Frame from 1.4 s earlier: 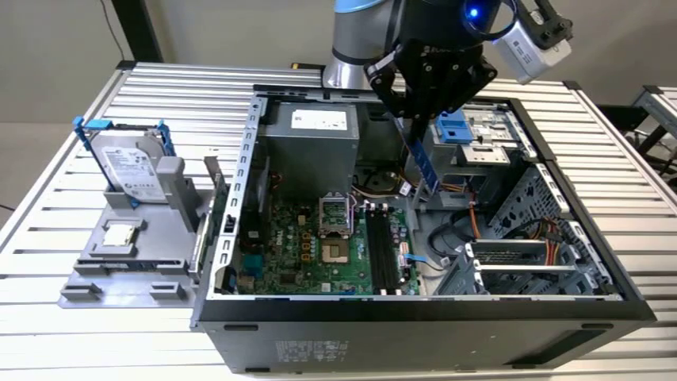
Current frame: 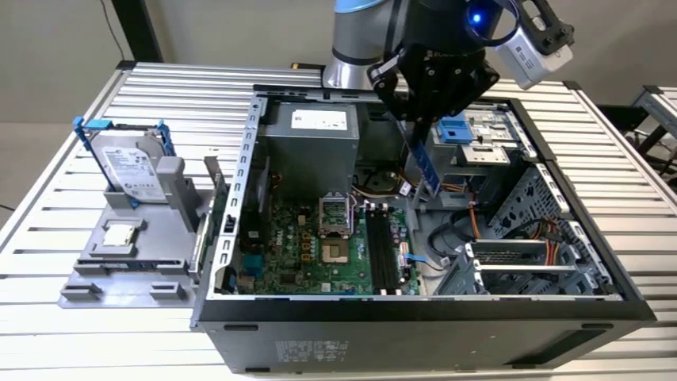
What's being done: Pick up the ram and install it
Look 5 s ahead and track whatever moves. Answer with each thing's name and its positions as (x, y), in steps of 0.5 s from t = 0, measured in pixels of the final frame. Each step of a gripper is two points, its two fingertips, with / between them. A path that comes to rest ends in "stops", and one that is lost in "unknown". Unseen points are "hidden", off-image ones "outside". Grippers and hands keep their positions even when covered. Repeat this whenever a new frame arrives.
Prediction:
blue RAM stick: (418, 157) (418, 159) (419, 162) (419, 165) (420, 168) (419, 172) (418, 176) stops
gripper: (415, 142)/(415, 142) (418, 144)/(418, 144) (418, 147)/(418, 147) (417, 150)/(417, 150) (416, 154)/(416, 154) (414, 158)/(414, 158) (413, 161)/(413, 161) stops

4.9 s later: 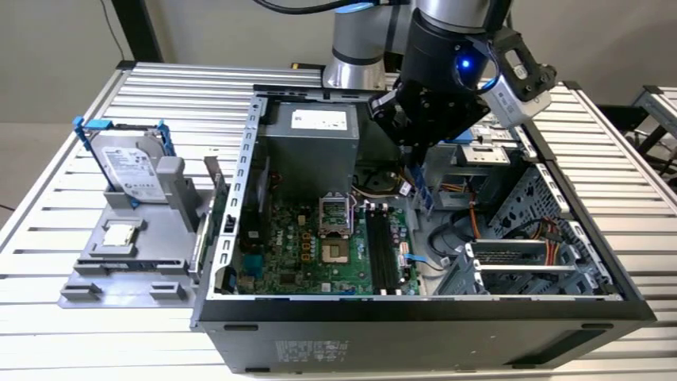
blue RAM stick: (417, 179) (415, 184) (413, 189) (411, 194) (409, 199) (408, 204) (406, 208) (405, 213) (404, 216) (404, 218) (403, 223)
gripper: (412, 164)/(412, 164) (411, 169)/(411, 169) (409, 174)/(409, 174) (408, 179)/(408, 179) (406, 184)/(406, 184) (405, 188)/(405, 188) (403, 193)/(403, 193) (402, 197)/(402, 197) (401, 198)/(401, 198) (401, 202)/(401, 202) (400, 207)/(400, 207)

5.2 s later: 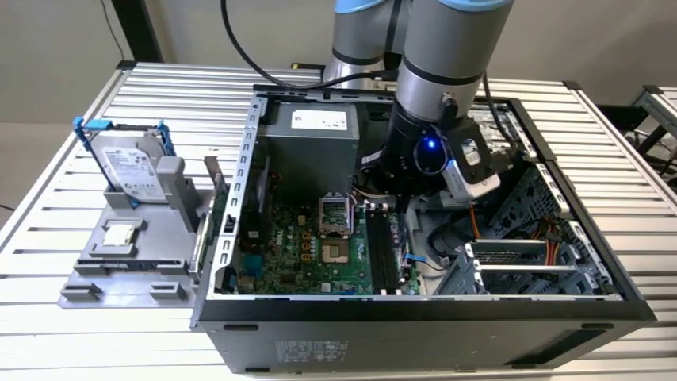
blue RAM stick: (403, 225) (403, 231) (402, 236) (401, 241) (401, 244) (400, 246) stops
gripper: (399, 209)/(399, 209) (398, 214)/(398, 214) (397, 220)/(397, 220) (397, 225)/(397, 225) (397, 228)/(397, 228) (397, 231)/(397, 231) stops

